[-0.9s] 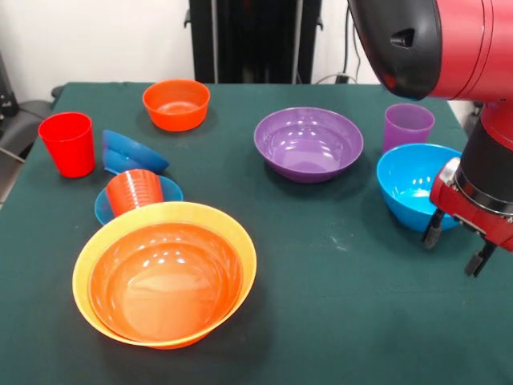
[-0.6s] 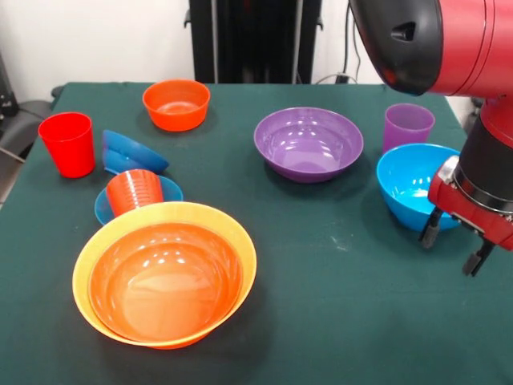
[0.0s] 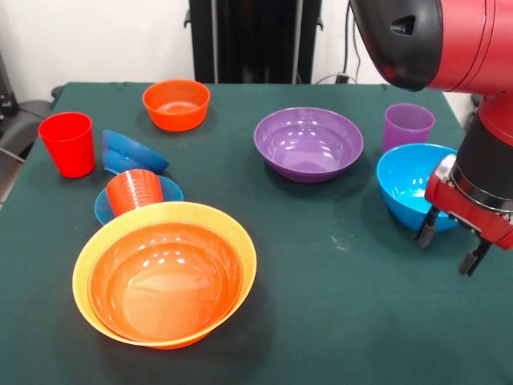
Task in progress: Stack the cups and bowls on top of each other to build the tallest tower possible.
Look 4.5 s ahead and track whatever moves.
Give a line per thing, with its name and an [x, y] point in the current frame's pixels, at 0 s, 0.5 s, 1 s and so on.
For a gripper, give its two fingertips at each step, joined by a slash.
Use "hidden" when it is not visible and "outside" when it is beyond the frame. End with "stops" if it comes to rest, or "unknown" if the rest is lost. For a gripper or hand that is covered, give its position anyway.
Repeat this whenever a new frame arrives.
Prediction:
gripper: [464, 272]/[431, 250] [465, 258]/[433, 236] [486, 223]/[451, 200] [507, 192]/[471, 169] outside/[497, 161] outside/[496, 174] outside/[479, 178] [491, 199]/[458, 180] [456, 212]/[427, 195] [464, 227]/[435, 212]

